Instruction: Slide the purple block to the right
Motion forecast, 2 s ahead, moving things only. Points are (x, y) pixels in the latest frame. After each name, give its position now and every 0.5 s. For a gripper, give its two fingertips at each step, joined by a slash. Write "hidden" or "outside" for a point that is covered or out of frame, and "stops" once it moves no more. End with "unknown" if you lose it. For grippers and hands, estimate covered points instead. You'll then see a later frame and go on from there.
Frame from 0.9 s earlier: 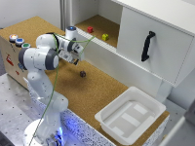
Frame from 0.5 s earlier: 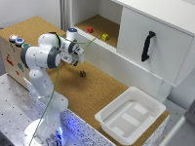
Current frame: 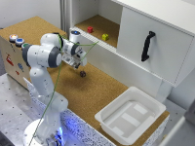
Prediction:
purple block: (83, 74) (83, 74) (86, 76) (90, 78) (96, 81)
gripper: (77, 65)/(76, 64) (81, 69)/(81, 69) (85, 70)/(85, 70) (89, 72)/(89, 72) (95, 74)/(95, 74)

